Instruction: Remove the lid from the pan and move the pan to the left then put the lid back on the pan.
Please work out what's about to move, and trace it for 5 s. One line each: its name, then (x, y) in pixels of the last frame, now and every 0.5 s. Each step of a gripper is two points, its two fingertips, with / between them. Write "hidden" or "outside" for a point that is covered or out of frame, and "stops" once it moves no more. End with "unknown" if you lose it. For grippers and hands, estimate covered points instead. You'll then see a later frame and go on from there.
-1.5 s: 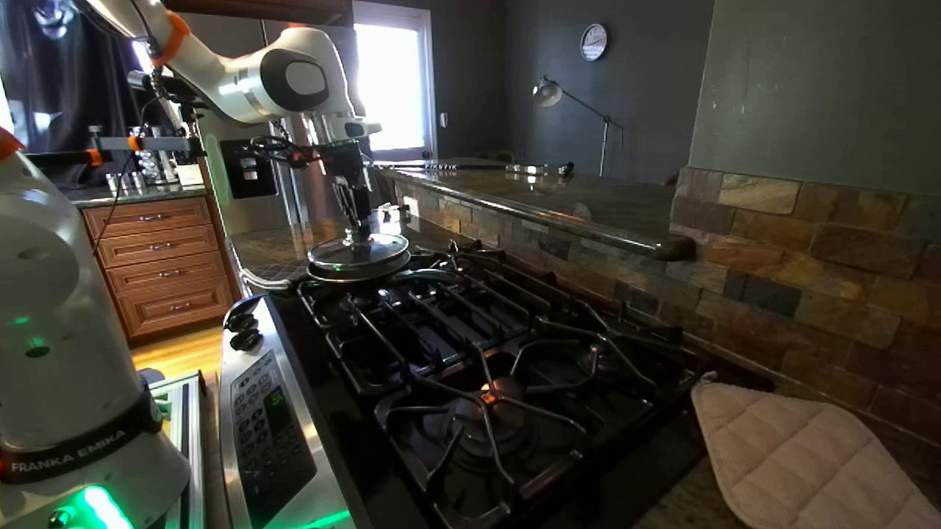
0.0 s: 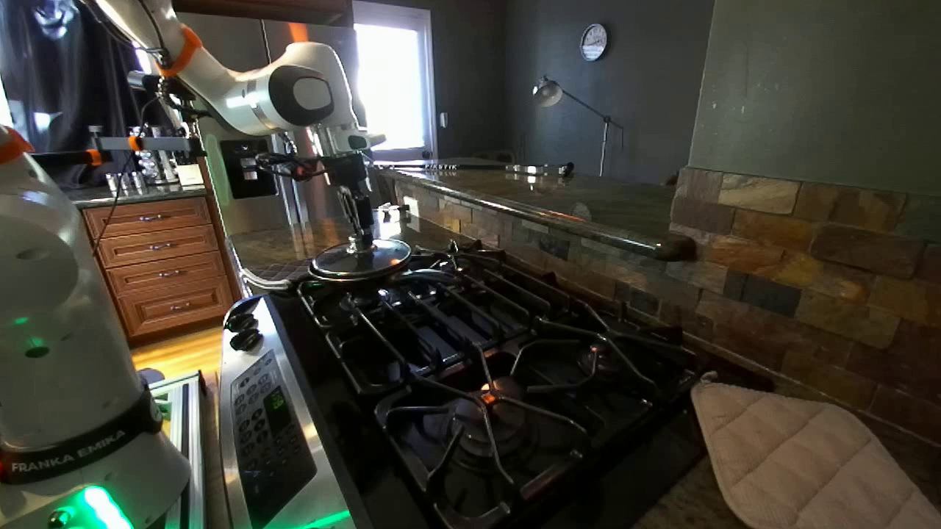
gripper: (370, 244)/(364, 239) (371, 247)/(364, 243) (371, 247)/(364, 243) (372, 245)/(365, 241) (368, 247)/(362, 243) (368, 243)/(362, 239) (368, 246)/(362, 242) (372, 243)/(362, 237) (390, 215)/(378, 207) (406, 180)/(396, 174) (407, 174)/(396, 169)

